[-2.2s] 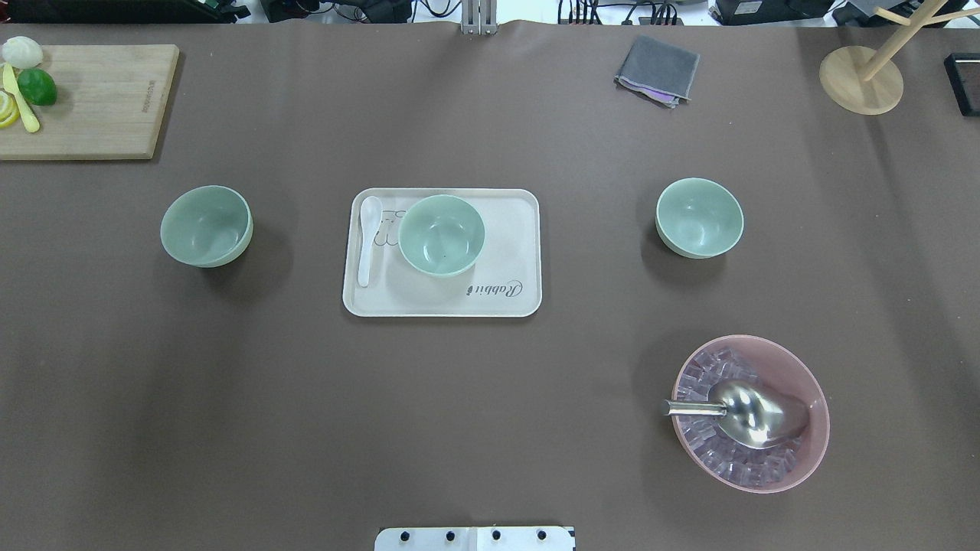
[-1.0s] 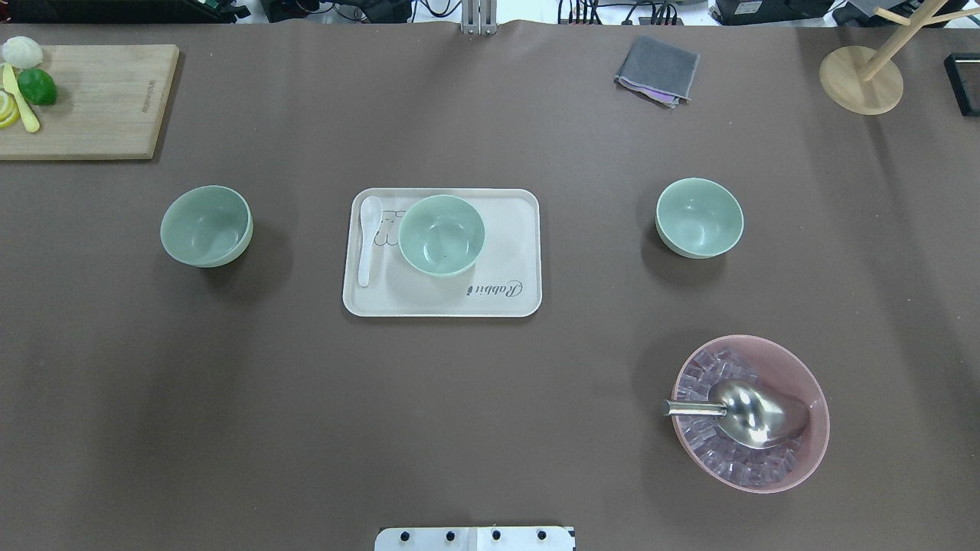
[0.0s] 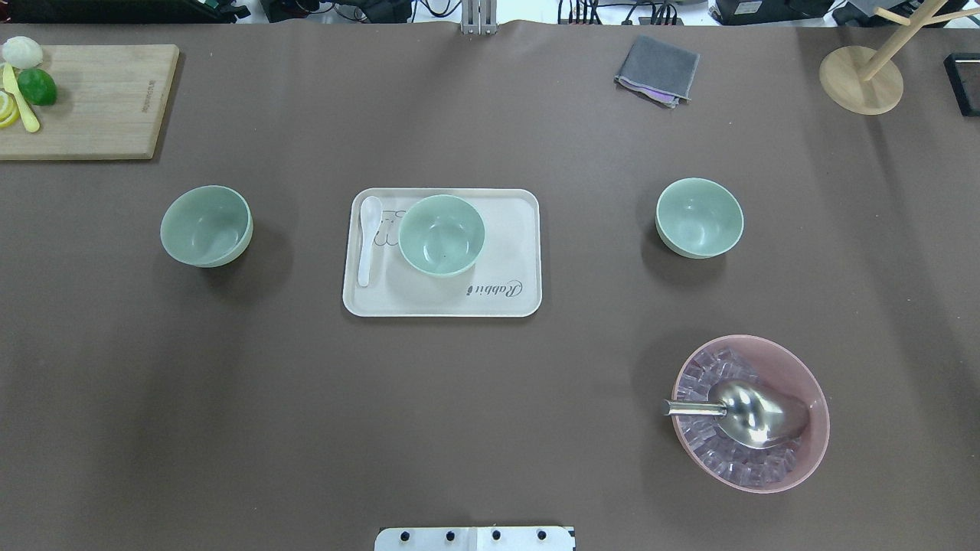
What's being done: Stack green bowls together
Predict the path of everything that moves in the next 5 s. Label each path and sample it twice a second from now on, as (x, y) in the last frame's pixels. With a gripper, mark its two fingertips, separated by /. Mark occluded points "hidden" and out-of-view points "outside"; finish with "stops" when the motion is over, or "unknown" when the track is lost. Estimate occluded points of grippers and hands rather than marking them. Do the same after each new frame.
robot's left gripper: outside outside outside outside outside outside outside outside (3, 163)/(60, 159) (79, 165)/(132, 161) (126, 187)/(173, 184)
robot's right gripper: outside outside outside outside outside outside outside outside (975, 197)/outside (942, 194)/outside (915, 189)/(974, 185)

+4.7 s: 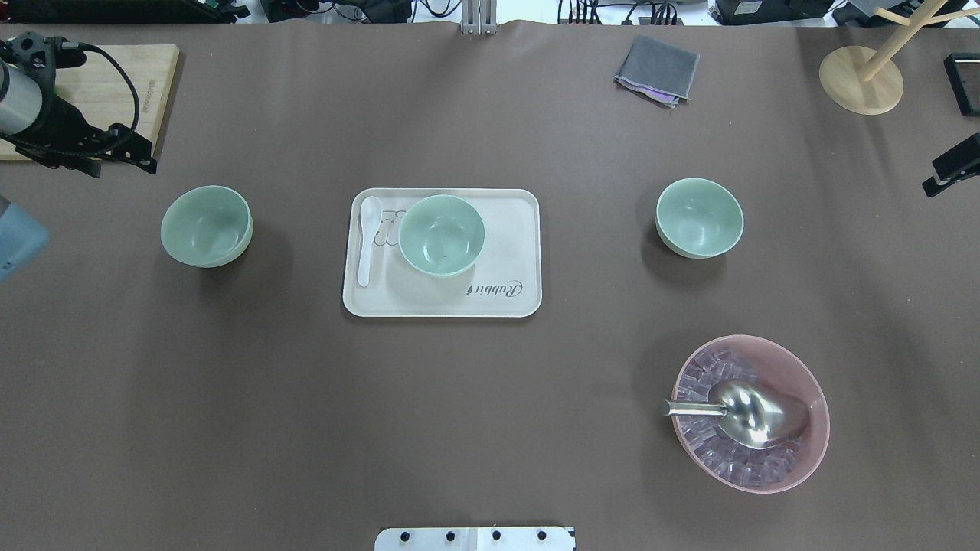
mint green bowl: (207, 227) (207, 227) (207, 227) (208, 227) (208, 227) (211, 225) (216, 218) (258, 184) (320, 159) (387, 164) (409, 168)
robot's left gripper: (99, 171)/(152, 168) (136, 194)/(181, 192) (158, 207)/(186, 206) (166, 213)/(181, 212) (166, 216)/(182, 215) (170, 220)/(175, 220) (175, 218)/(177, 218) (214, 188)/(216, 188) (277, 168)/(279, 167) (338, 172)/(341, 172) (374, 185)/(376, 185)
robot's right gripper: (929, 191)/outside (908, 189)/(967, 186) (899, 191)/(958, 188) (895, 194)/(954, 190) (893, 195)/(952, 192) (893, 196)/(952, 192) (889, 193)/(948, 189) (844, 169)/(902, 163) (778, 162)/(833, 152) (749, 166)/(801, 158) (715, 189)/(768, 184)

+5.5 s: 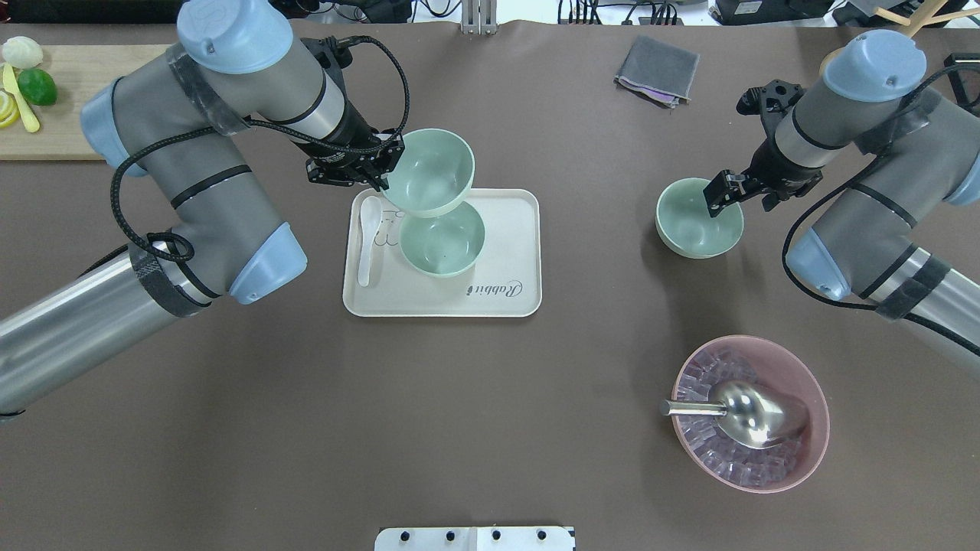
mint green bowl: (427, 173) (429, 171) (429, 171) (430, 177) (434, 201) (440, 225) (440, 234) (441, 234) (440, 231) stops
mint green bowl: (700, 217) (699, 218) (697, 221) (691, 213) (689, 194) (687, 189) stops
robot's left gripper: (380, 184)/(382, 183) (381, 184)/(384, 183) (381, 184)/(383, 183) (382, 189)/(385, 188) (387, 210)/(389, 209) (393, 236)/(395, 235) (392, 241)/(394, 241) (395, 241)/(397, 241) (395, 239)/(397, 239) (392, 233)/(394, 233) (392, 232)/(394, 231)
robot's right gripper: (712, 212)/(763, 206) (724, 221)/(748, 218) (733, 220)/(736, 220) (726, 212)/(729, 212) (726, 193)/(729, 193) (723, 189)/(725, 189) stops

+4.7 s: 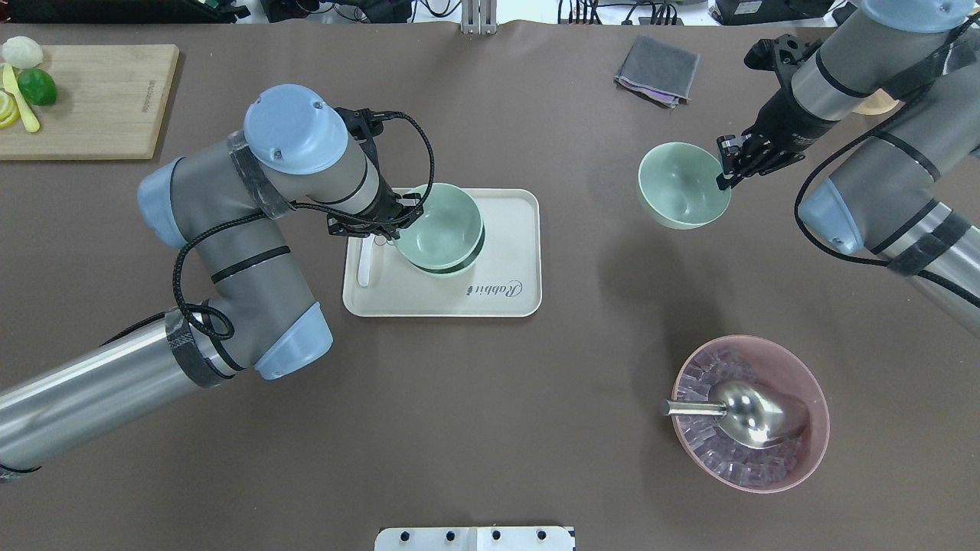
mint green bowl: (684, 187) (684, 187) (684, 186) (676, 182) (669, 177) (658, 173) (607, 169) (545, 181) (505, 203) (473, 217) (455, 216)
robot's left gripper: (391, 232)/(393, 232) (395, 231)/(397, 230) (397, 231)/(399, 230) (397, 231)/(399, 230) (379, 224)/(413, 216) (332, 192)/(388, 178) (255, 173)/(313, 164) (183, 155)/(241, 150) (168, 149)/(227, 144) stops
robot's right gripper: (720, 186)/(723, 186) (720, 186)/(723, 186) (721, 186)/(723, 186) (721, 186)/(724, 186) (719, 184)/(721, 184) (698, 176)/(701, 176) (646, 174)/(649, 174) (577, 188)/(580, 188) (542, 204)/(546, 205) (520, 225)/(523, 225) (500, 219)/(504, 220)

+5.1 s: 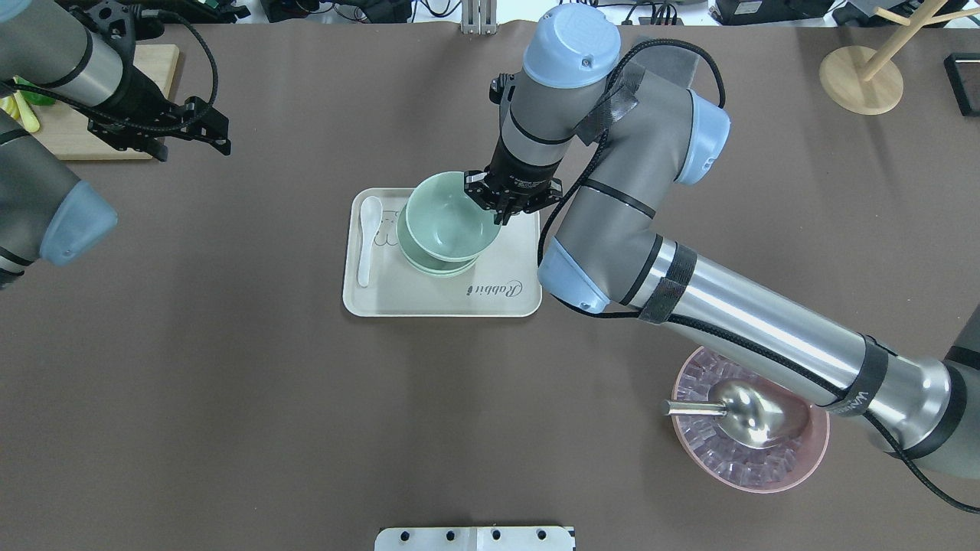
robot's right gripper: (499, 220)/(502, 220) (492, 226)/(495, 226) (489, 235)/(492, 235) (486, 234)/(489, 234) (485, 231)/(488, 231) (491, 226)/(494, 226) (493, 224)/(496, 224) (491, 223)/(494, 223) (490, 223)/(493, 223) (480, 222)/(498, 223) (463, 219)/(516, 221)

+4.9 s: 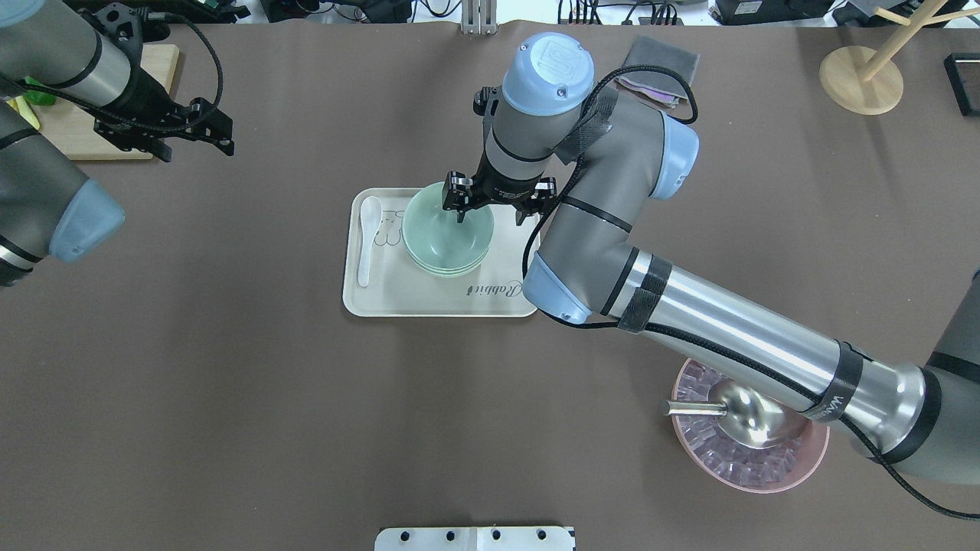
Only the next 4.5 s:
robot's left gripper: (171, 155)/(229, 150) (160, 147)/(219, 143) (91, 119)/(153, 119) outside/(51, 105) outside outside outside outside outside outside
robot's right gripper: (465, 219)/(514, 221) (476, 204)/(533, 208) (578, 176)/(632, 178) (724, 162)/(775, 154) (846, 162)/(893, 145) (957, 171)/outside outside outside outside outside

